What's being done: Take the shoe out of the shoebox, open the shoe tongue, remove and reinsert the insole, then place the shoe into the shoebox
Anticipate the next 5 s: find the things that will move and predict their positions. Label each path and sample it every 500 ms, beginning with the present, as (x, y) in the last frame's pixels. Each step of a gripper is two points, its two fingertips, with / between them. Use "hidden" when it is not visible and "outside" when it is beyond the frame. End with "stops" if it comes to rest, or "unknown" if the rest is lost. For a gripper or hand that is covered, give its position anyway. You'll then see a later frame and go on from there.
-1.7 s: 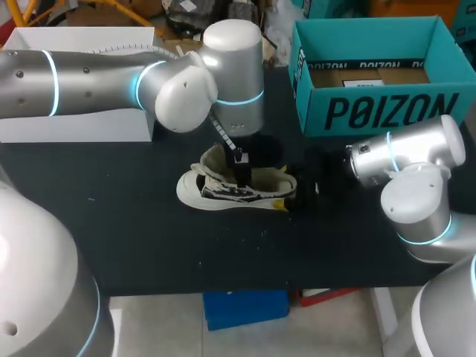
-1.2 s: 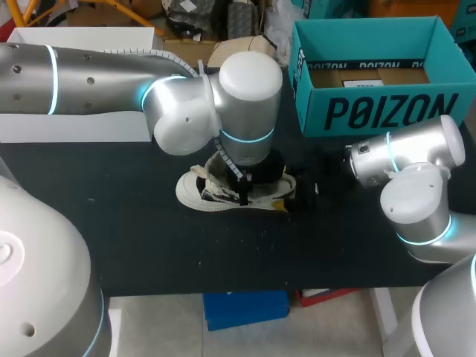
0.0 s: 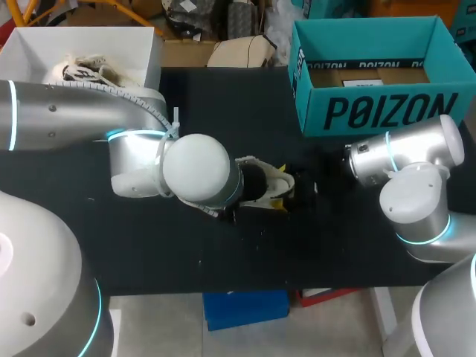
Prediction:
white insole with blue underside: (240, 187) (241, 185) (243, 184) (246, 183) (250, 183) (252, 184) (254, 182) (257, 178) (260, 175) (268, 162) (285, 121)
robot's left gripper: (235, 191)/(236, 195) (239, 197)/(239, 198) (240, 190)/(240, 190) (244, 181)/(244, 182) (254, 184)/(253, 189) (261, 178)/(258, 194) (278, 173)/(274, 188) (288, 170)/(285, 181) (292, 179)/(291, 182) (298, 160)/(297, 164) (312, 105)/(312, 109)

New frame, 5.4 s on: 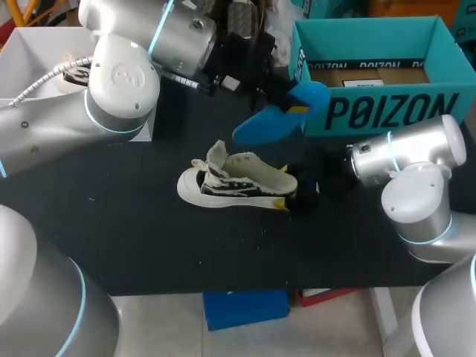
white insole with blue underside: (282, 115) (284, 106) (287, 97) (291, 88) (299, 77) (301, 73) stops
robot's left gripper: (311, 102)/(310, 106) (314, 82)/(313, 85) (297, 60)/(297, 62) (302, 46)/(301, 48) (309, 25)/(309, 27) stops
robot's right gripper: (273, 204)/(275, 180) (273, 204)/(275, 180) (273, 204)/(275, 180) (273, 204)/(275, 180) (273, 204)/(275, 180) (284, 205)/(285, 175) (298, 200)/(295, 170) (289, 200)/(288, 169) (280, 199)/(280, 169) (275, 200)/(274, 170) (266, 198)/(266, 168)

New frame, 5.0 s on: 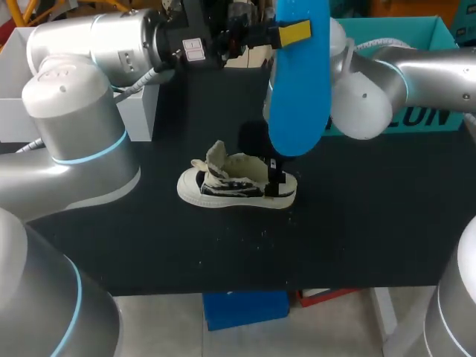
black and white canvas sneaker: (237, 184) (237, 184) (237, 184) (237, 184) (237, 184) (237, 184) (237, 184) (237, 184) (237, 184) (237, 184) (249, 170)
robot's right gripper: (266, 198)/(266, 168) (270, 195)/(271, 166) (280, 196)/(282, 168) (285, 197)/(288, 169) (285, 202)/(289, 175) (291, 196)/(293, 167) (283, 182)/(281, 153) (261, 178)/(258, 157) (250, 184)/(247, 165) (245, 182)/(242, 166) (242, 174)/(242, 174)

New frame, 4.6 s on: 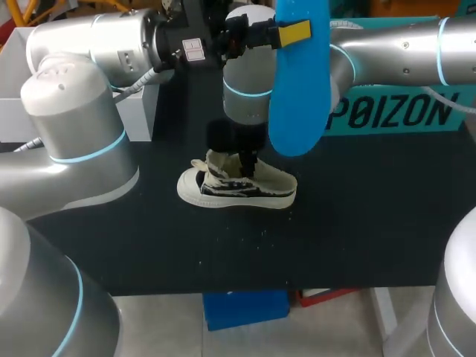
black and white canvas sneaker: (237, 184) (251, 166) (265, 149) (275, 135) (267, 139) (259, 155) (253, 165) (257, 167) (263, 167) stops
robot's right gripper: (244, 181)/(242, 169) (242, 174)/(242, 174) (255, 152)/(255, 151) (281, 121)/(281, 121) (276, 124)/(276, 123) (273, 146)/(274, 146) (265, 156)/(266, 156) (270, 162)/(271, 162) (277, 155)/(287, 156) (269, 123)/(305, 132) (283, 117)/(316, 130)

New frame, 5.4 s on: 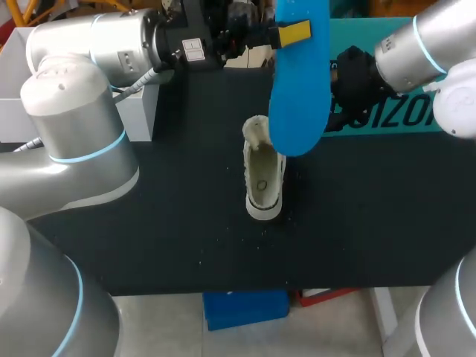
white insole with blue underside: (301, 73) (301, 69) (298, 72) (292, 80) (292, 102) (300, 147) (293, 167) (295, 201) (282, 210) (273, 197) (267, 176)
robot's left gripper: (310, 25)/(309, 27) (310, 25)/(309, 28) (311, 55)/(311, 60) (310, 67)/(310, 73) (324, 100)/(323, 106) (325, 169)/(323, 174) (312, 185)/(310, 189) (309, 237)/(307, 239) (289, 251)/(289, 253) (279, 233)/(278, 234) (277, 204)/(276, 206)
robot's right gripper: (287, 111)/(315, 129) (290, 101)/(310, 125) stops

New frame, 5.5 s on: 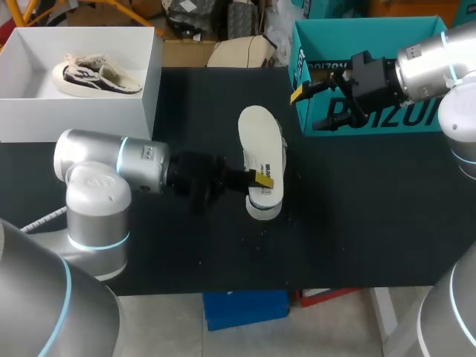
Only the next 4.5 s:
robot's right gripper: (291, 101)/(310, 125) (291, 101)/(310, 125) (291, 101)/(310, 125) (292, 97)/(309, 122) (287, 121)/(299, 143) (271, 135)/(280, 155) (259, 137)/(266, 153) (258, 141)/(262, 150) (262, 145)/(263, 146) (263, 145)/(263, 146)

